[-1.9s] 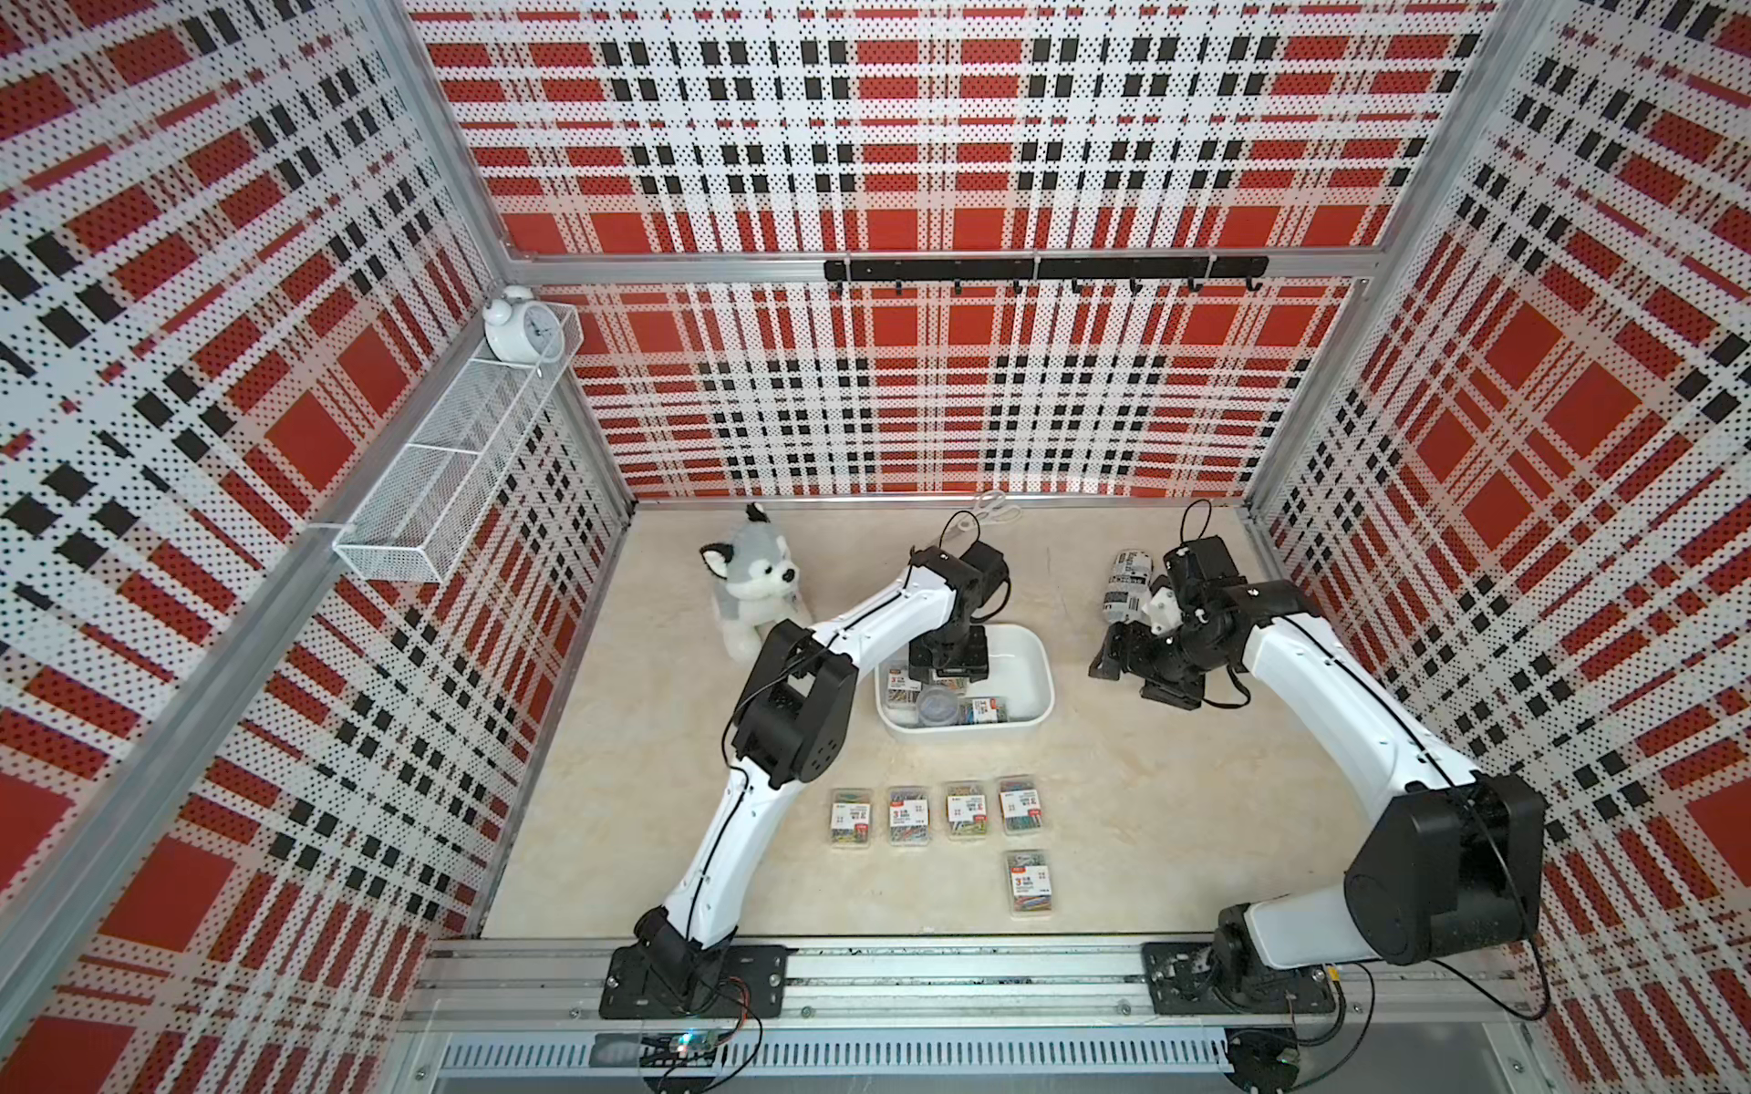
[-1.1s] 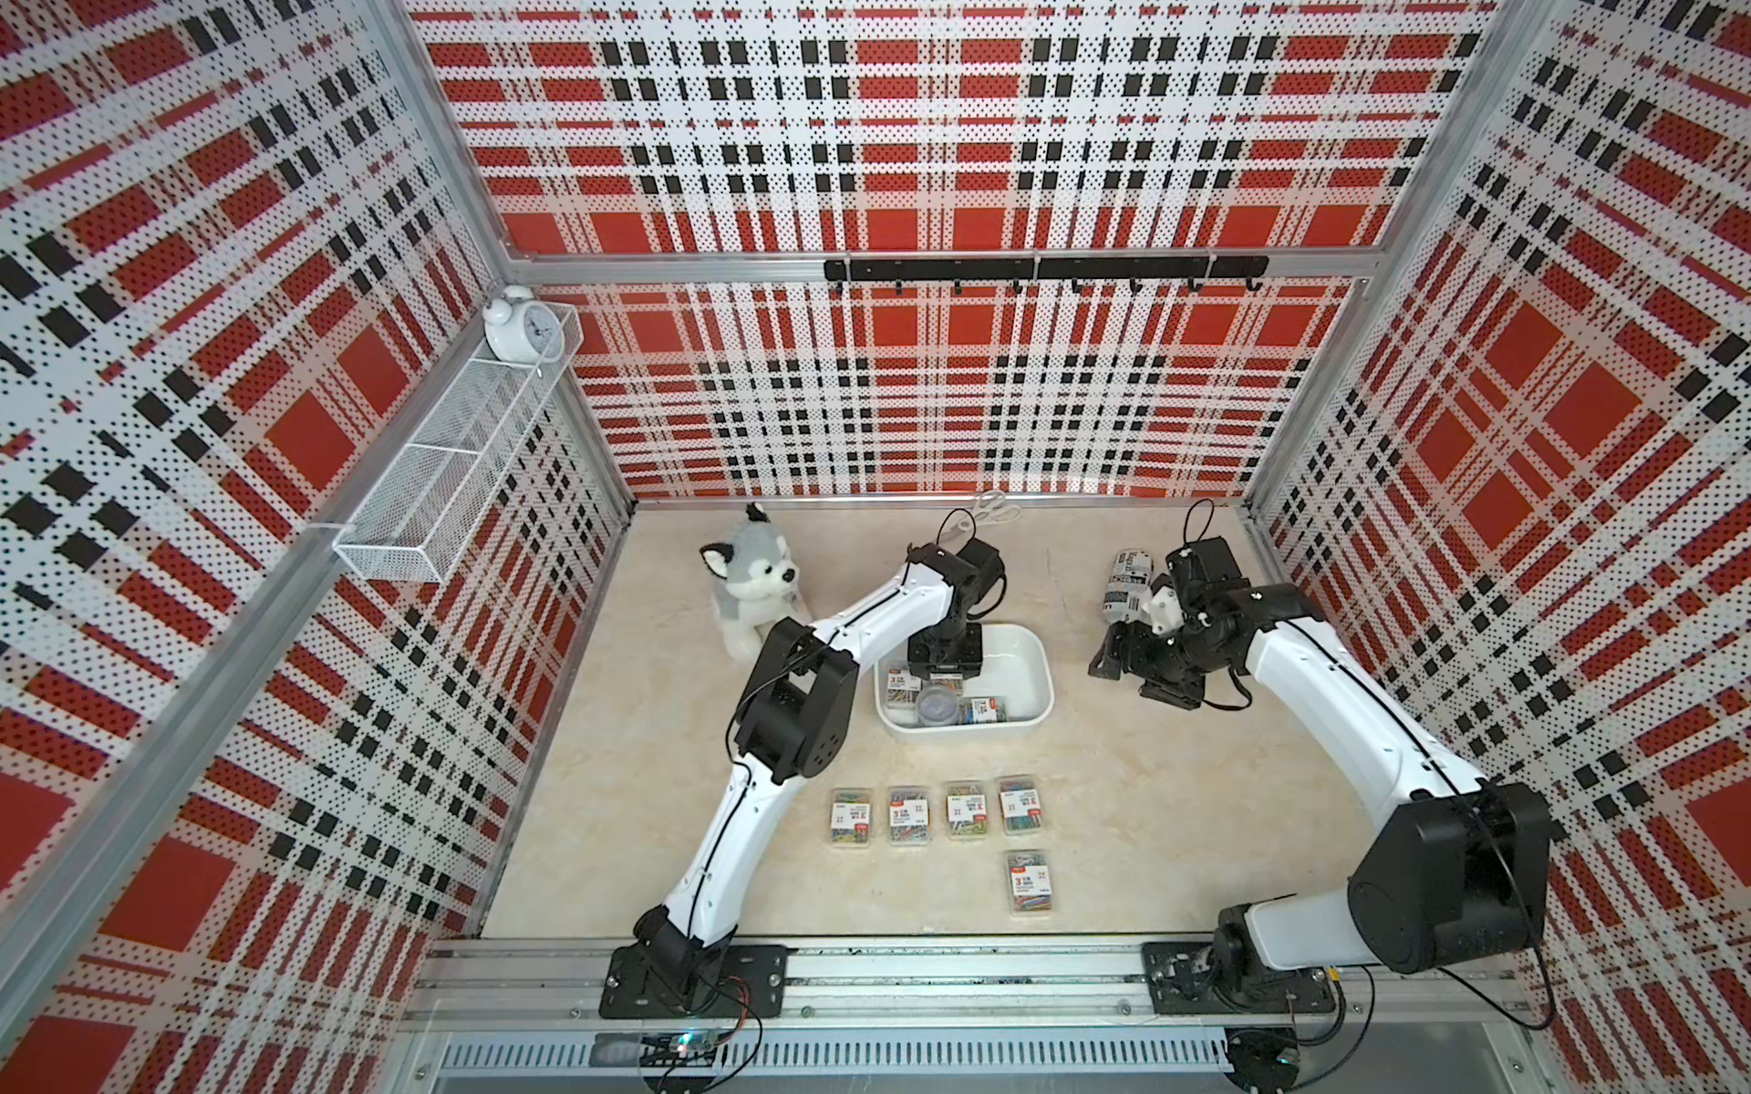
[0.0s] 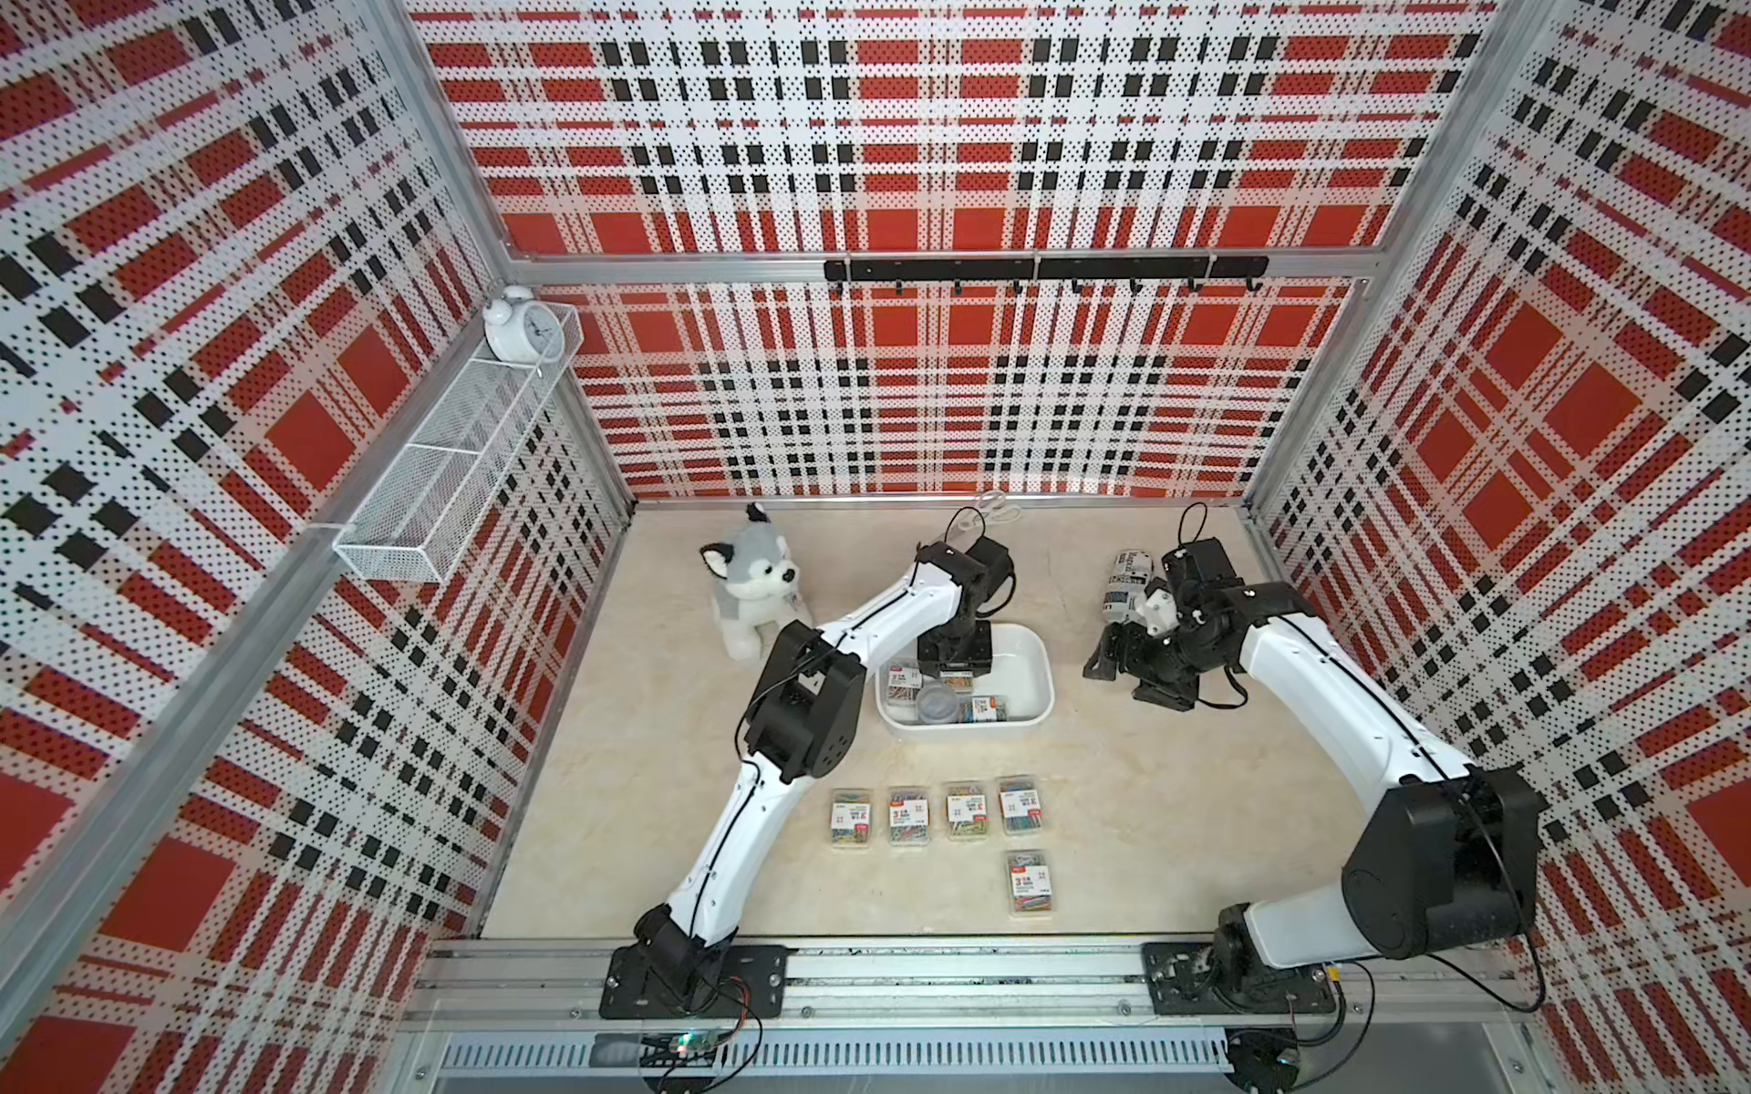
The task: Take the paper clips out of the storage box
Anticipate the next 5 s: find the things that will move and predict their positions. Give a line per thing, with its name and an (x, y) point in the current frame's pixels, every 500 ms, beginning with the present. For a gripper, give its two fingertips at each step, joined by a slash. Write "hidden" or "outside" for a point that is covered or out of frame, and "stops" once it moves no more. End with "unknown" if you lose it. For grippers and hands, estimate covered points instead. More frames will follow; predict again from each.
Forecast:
clear box of orange paper clips: (955, 673) (955, 673) (958, 665) (955, 615) hidden hidden hidden (974, 884) stops
robot's left gripper: (940, 676)/(976, 675) (938, 680)/(974, 681) (945, 664)/(978, 664) (942, 615)/(978, 610) (980, 716)/(1022, 713) (953, 861)/(996, 856) (961, 877)/(1004, 873) (955, 892)/(997, 890) stops

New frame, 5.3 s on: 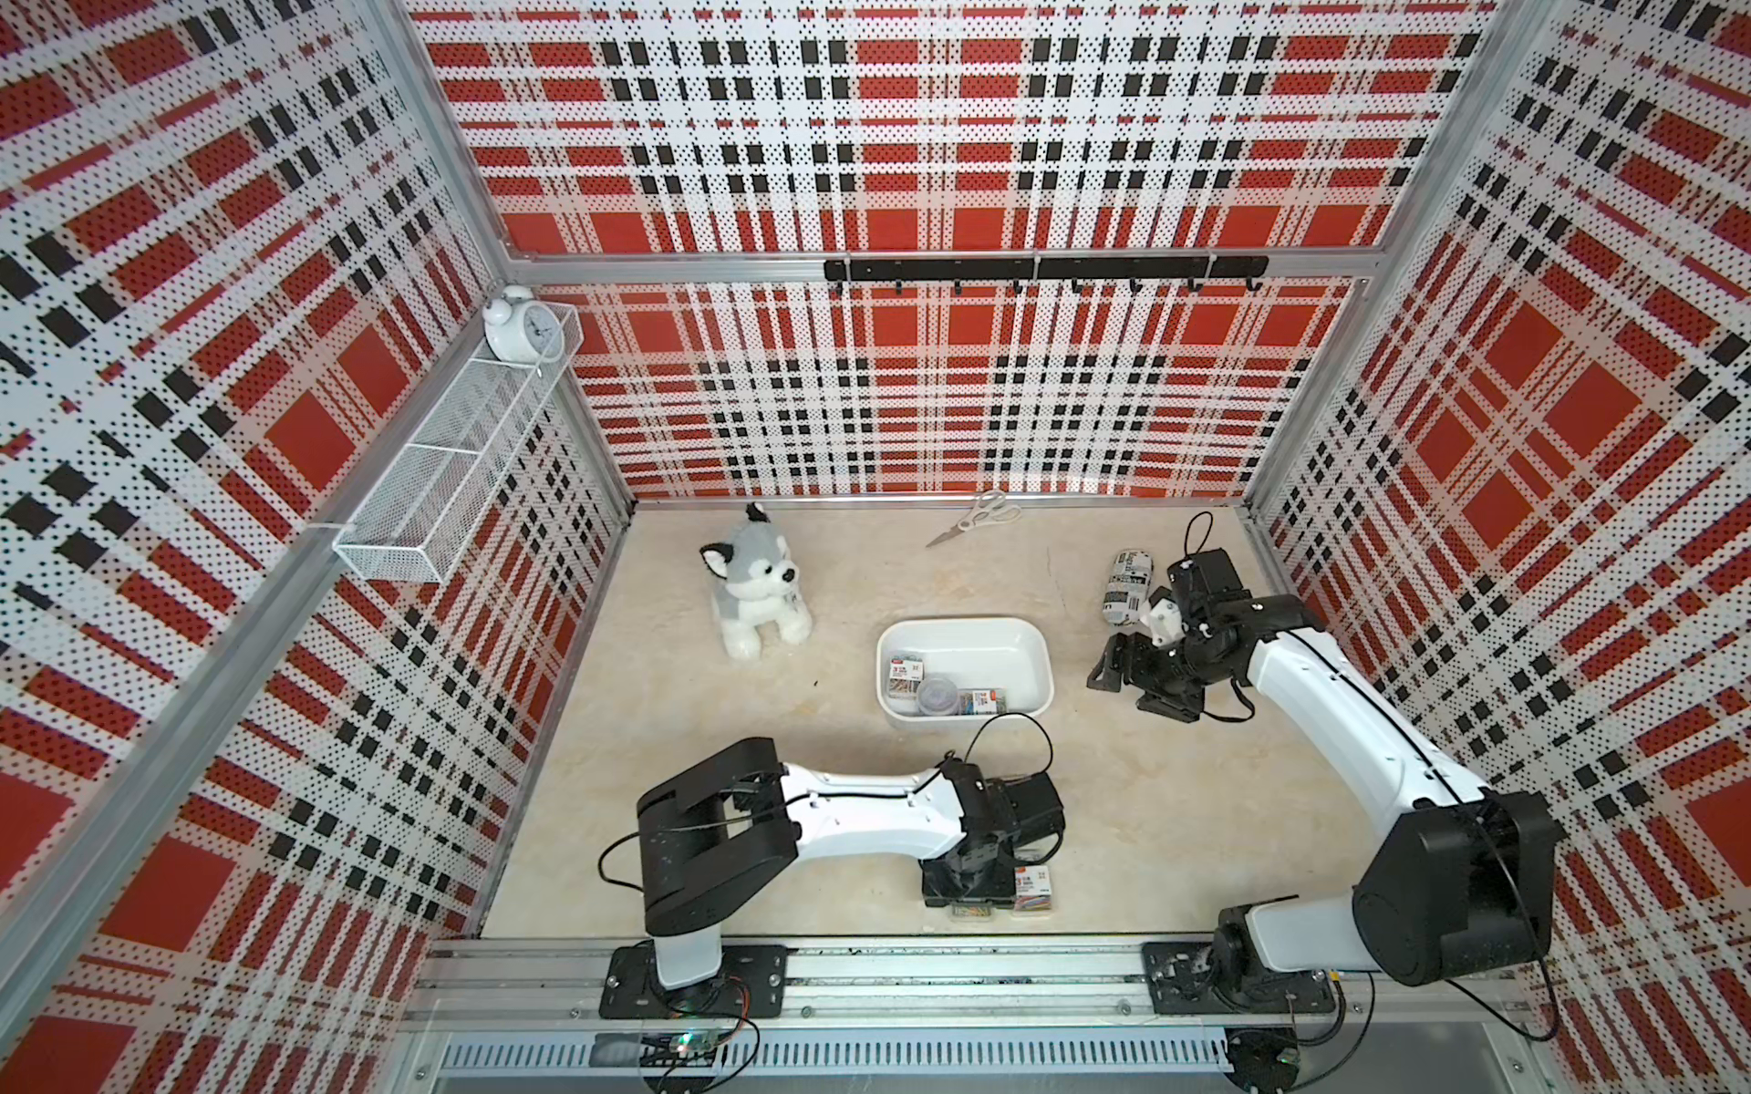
robot's left gripper: (950, 899)/(994, 900) (950, 899)/(999, 900) (950, 896)/(995, 896) (949, 894)/(997, 893) (948, 893)/(1002, 892) (933, 881)/(991, 879) (931, 761)/(987, 746) (844, 629)/(882, 603) (813, 612)/(851, 583) (772, 604)/(811, 577) (769, 631)/(813, 606)
robot's right gripper: (1090, 682)/(1139, 704) (1090, 682)/(1139, 704) (1090, 683)/(1139, 705) (1089, 684)/(1138, 706) (1089, 684)/(1138, 706) (1087, 675)/(1136, 697) (1084, 663)/(1132, 685) (1079, 653)/(1124, 676) (1069, 660)/(1117, 678) (964, 641)/(1018, 649) (918, 672)/(976, 672)

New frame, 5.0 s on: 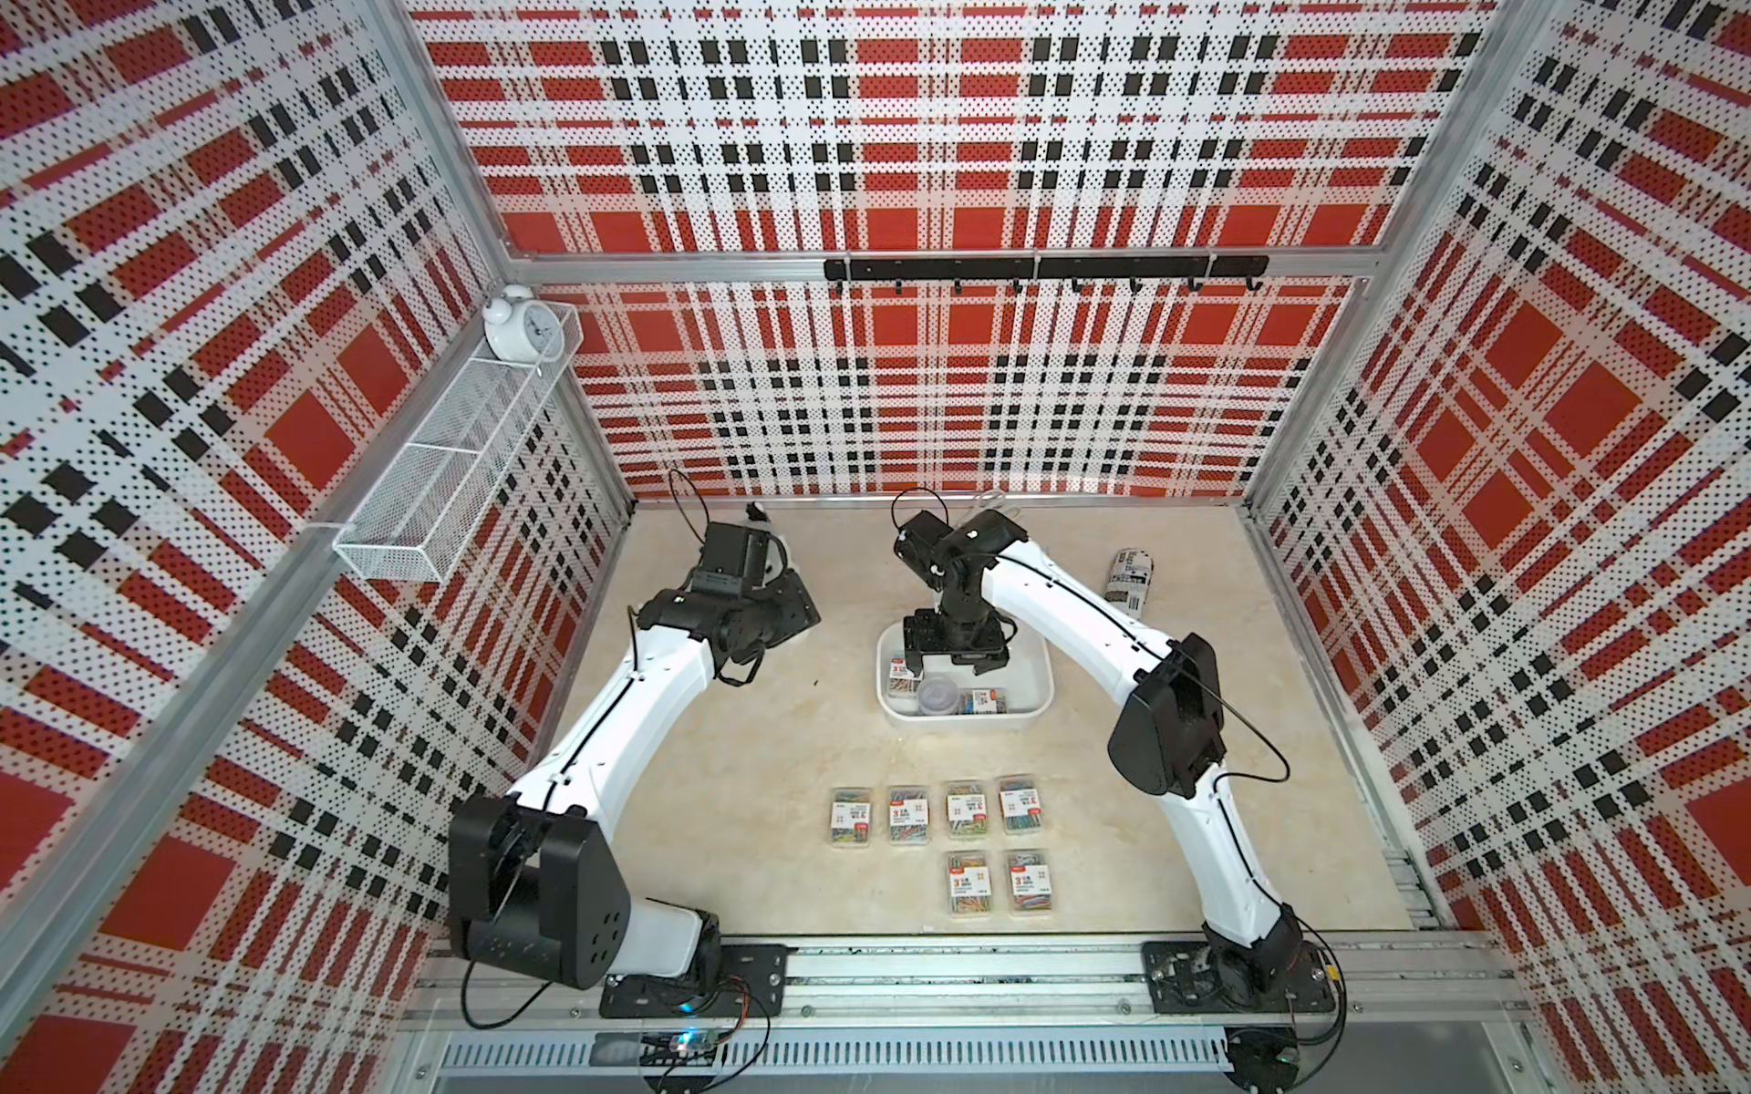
round clear paper clip tub: (938, 695) (938, 695) (938, 695) (938, 695) (938, 694) (936, 688) (942, 649) (1012, 660) (1099, 768) (1092, 795) (1080, 796)
robot's left gripper: (769, 631)/(813, 606) (769, 633)/(816, 608) (769, 633)/(817, 609) (769, 633)/(817, 609) (767, 632)/(816, 607) (768, 631)/(817, 606) (770, 631)/(819, 607) (774, 636)/(823, 612) (814, 627)/(863, 607) (821, 621)/(869, 600) (824, 616)/(872, 594)
robot's right gripper: (918, 672)/(976, 672) (911, 689)/(970, 688) (911, 698)/(966, 696) (911, 700)/(960, 698) (913, 700)/(956, 698) (915, 686)/(957, 686) (920, 637)/(962, 642) (986, 639)/(1034, 646) (1091, 759)/(1143, 770) (1066, 789)/(1114, 800) (1055, 786)/(1101, 795)

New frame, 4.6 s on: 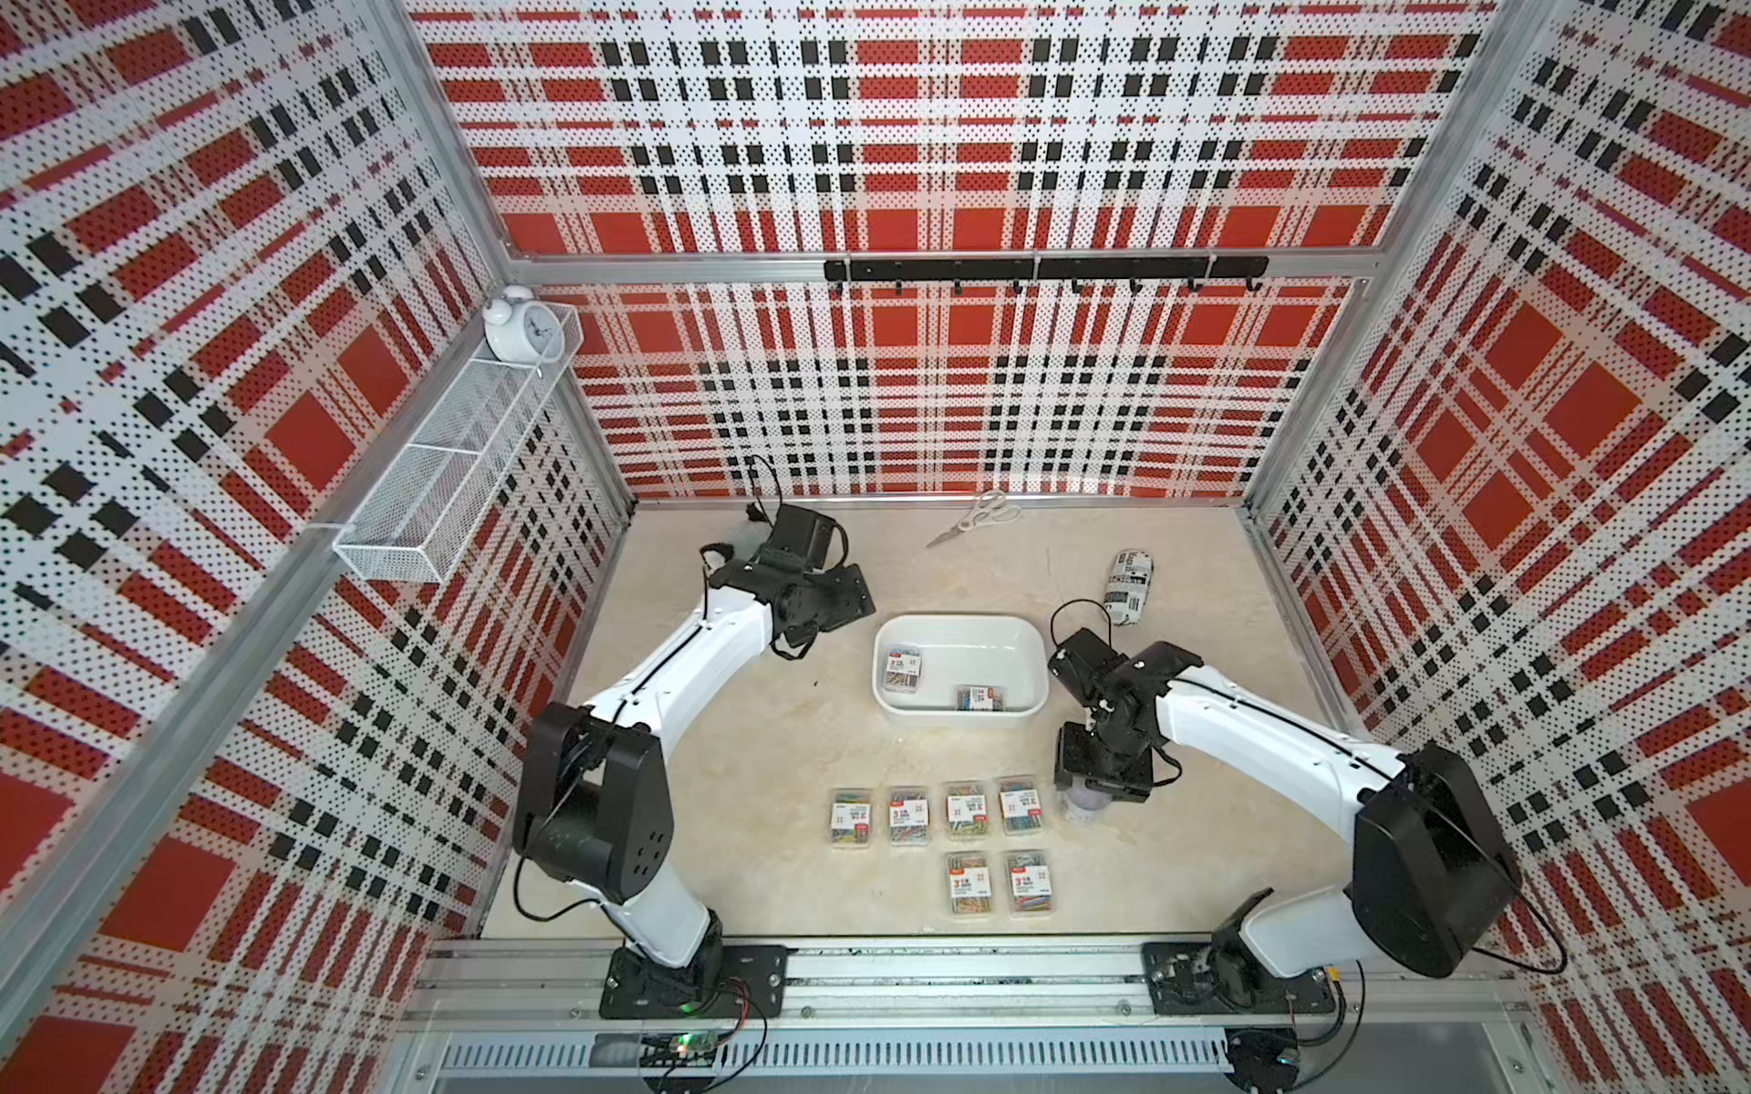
robot's left gripper: (821, 621)/(869, 599) (824, 617)/(872, 596) (824, 618)/(872, 596) (824, 618)/(872, 596) (824, 618)/(872, 596) (824, 618)/(872, 596) (824, 618)/(873, 596) (824, 618)/(873, 595) (838, 621)/(886, 601) (902, 620)/(949, 612) (925, 682)/(976, 687)
robot's right gripper: (1061, 787)/(1107, 797) (1055, 786)/(1101, 796) (1055, 786)/(1102, 795) (1053, 781)/(1100, 790) (1056, 787)/(1104, 796) (1058, 793)/(1108, 803) (1056, 794)/(1116, 805) (1048, 755)/(1116, 767) (1071, 657)/(1133, 682) (1126, 641)/(1177, 680) (1118, 635)/(1165, 673)

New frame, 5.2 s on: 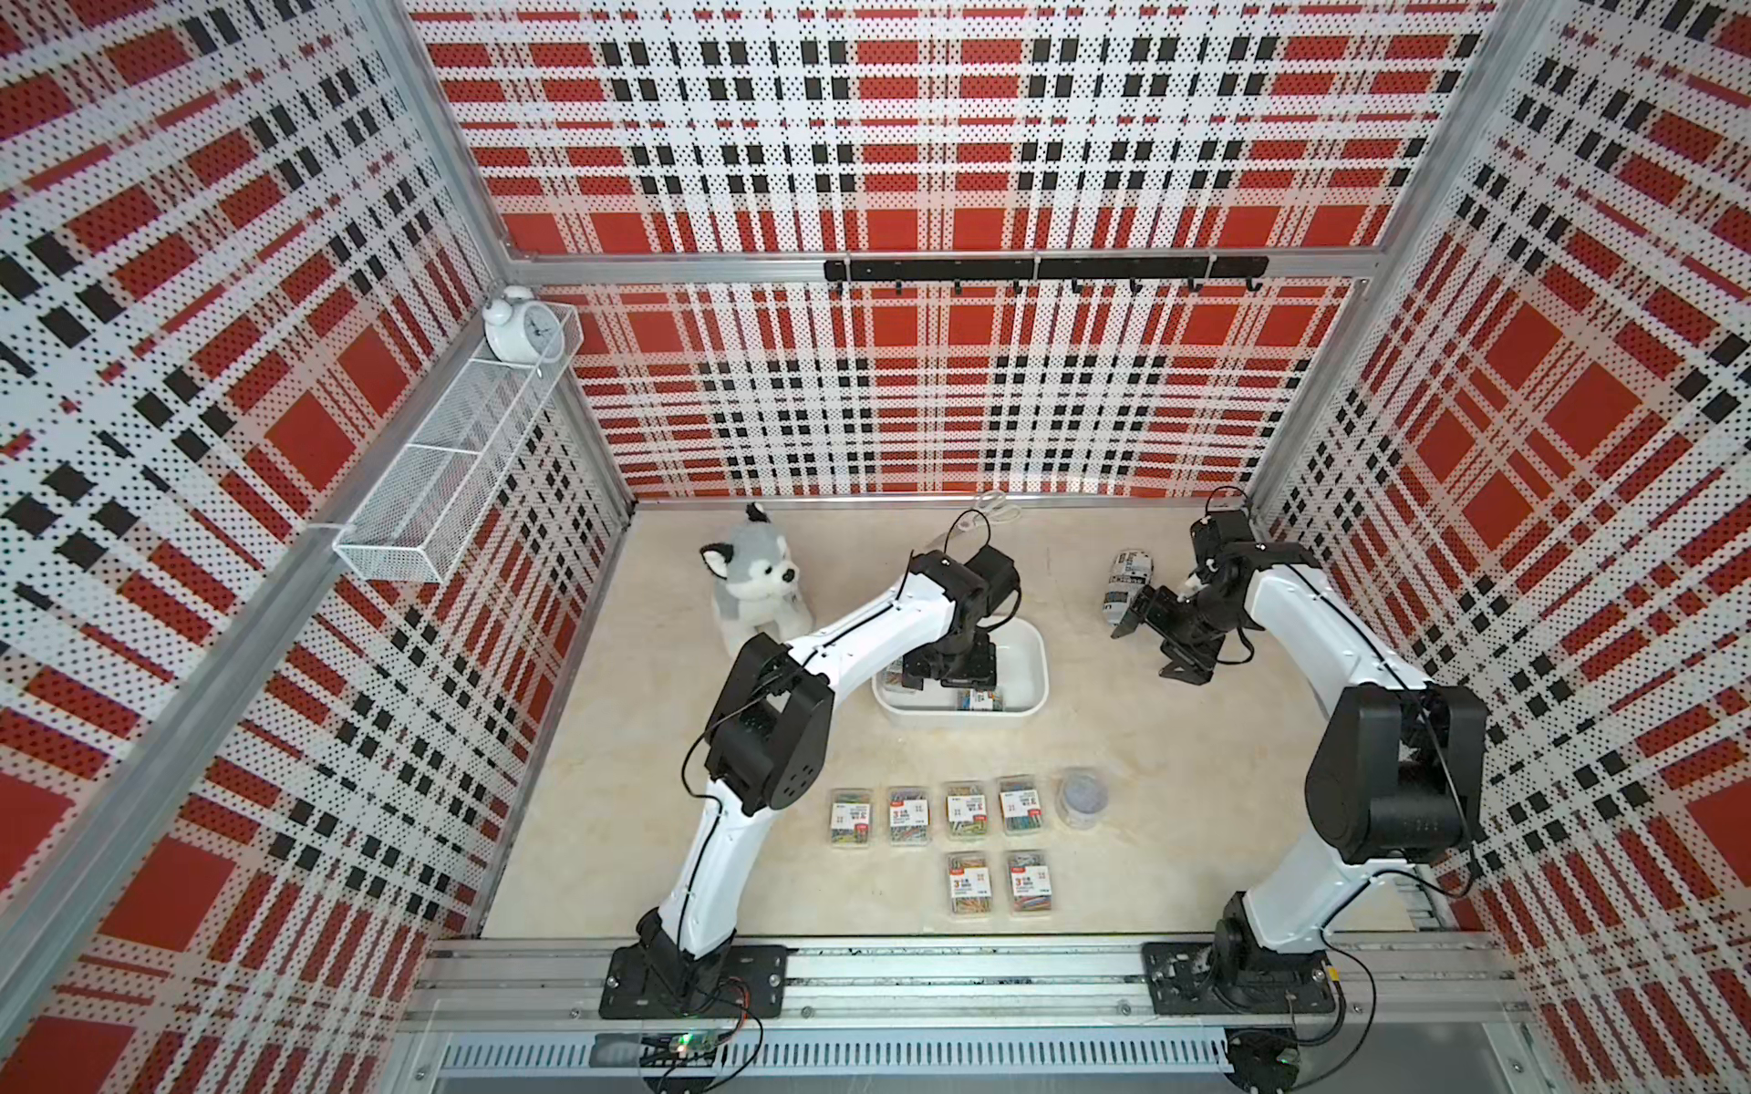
clear labelled paper clip box: (903, 667) (903, 667) (900, 670) (897, 673) (916, 670) (922, 670) (922, 670) (922, 670) (922, 670) (927, 640) (926, 642)
robot's left gripper: (923, 685)/(976, 687) (894, 660)/(944, 654) (882, 658)/(931, 656) (881, 672)/(930, 674) (903, 672)/(949, 674) (901, 669)/(949, 670) (902, 665)/(944, 667) (905, 666)/(941, 667) (903, 666)/(942, 667) (911, 648)/(944, 649) (912, 631)/(951, 629)

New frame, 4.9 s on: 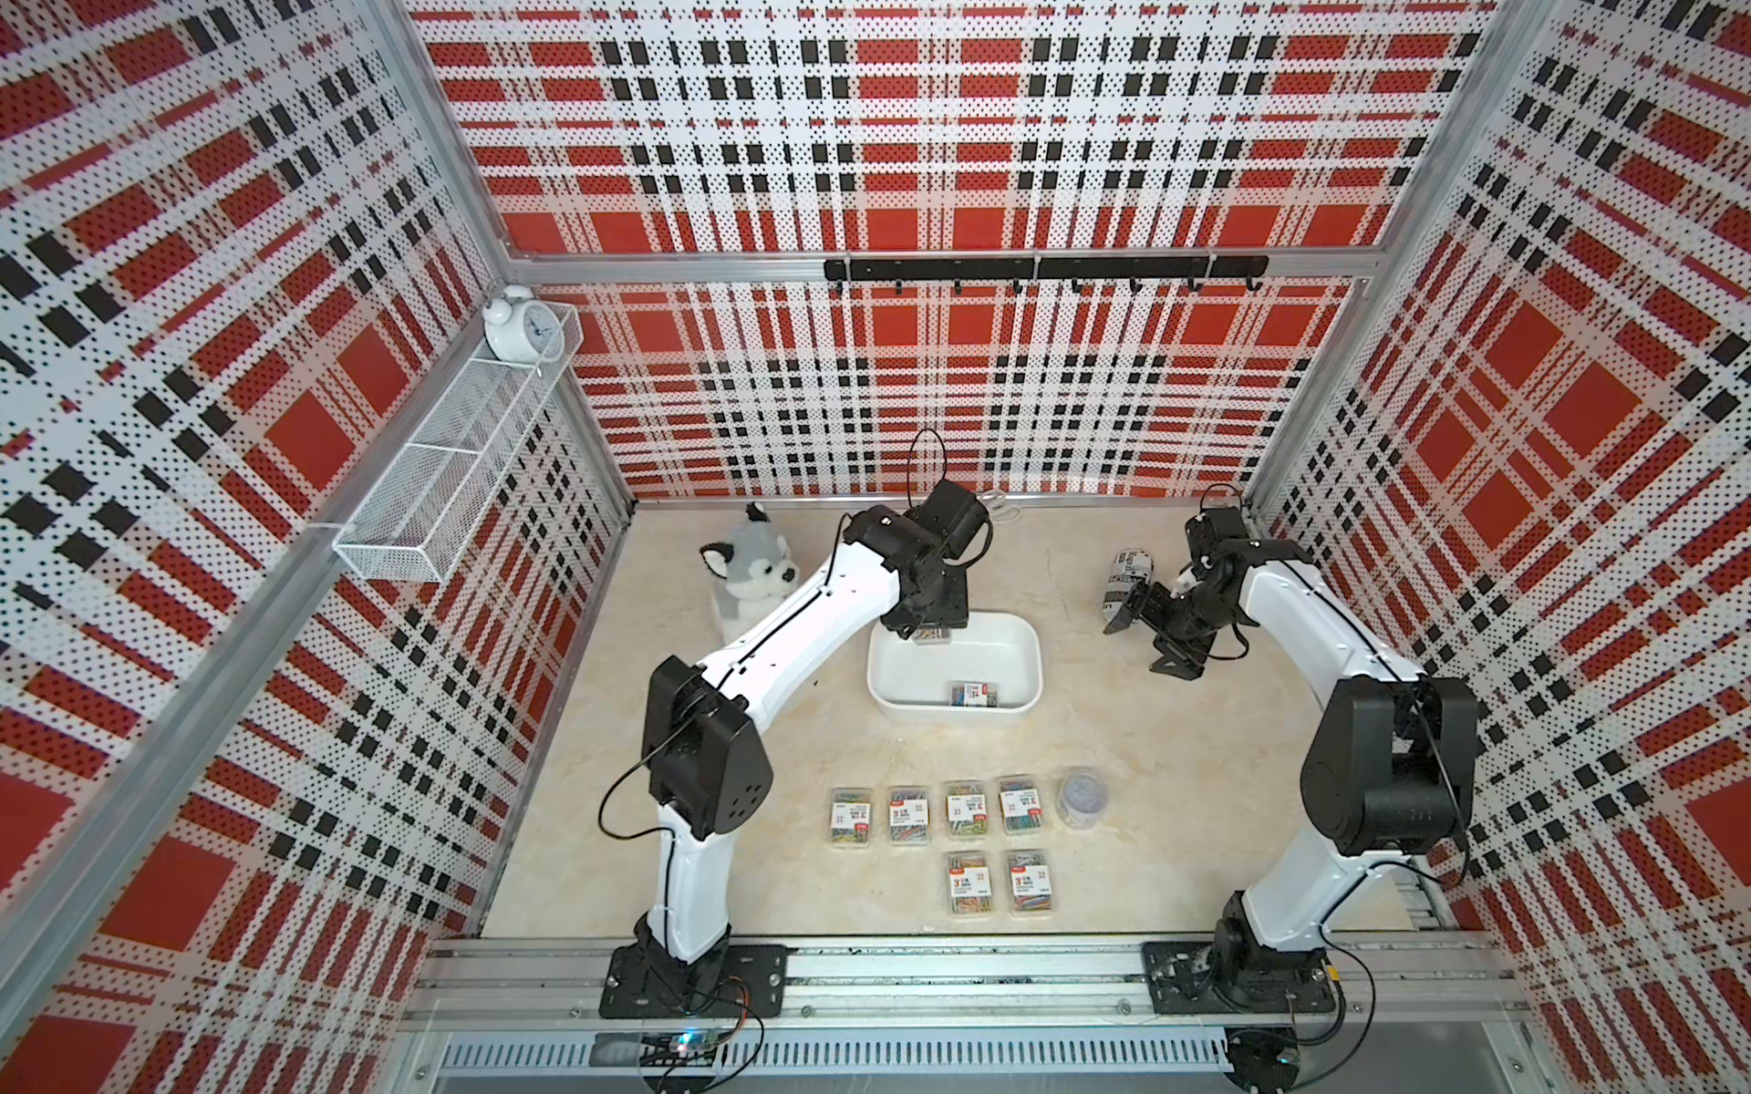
clear labelled paper clip box: (930, 626) (903, 744) (906, 863) (914, 887) stops
robot's left gripper: (916, 619)/(954, 616) (884, 738)/(925, 737) (887, 861)/(929, 857) (901, 899)/(943, 894) (891, 895)/(932, 890) (891, 892)/(933, 889) (885, 895)/(932, 893) (885, 891)/(935, 889) (882, 892)/(936, 890) (879, 887)/(938, 886) (877, 841)/(937, 836)
robot's right gripper: (1106, 631)/(1150, 668) (1097, 636)/(1141, 671) (1086, 656)/(1132, 689) stops

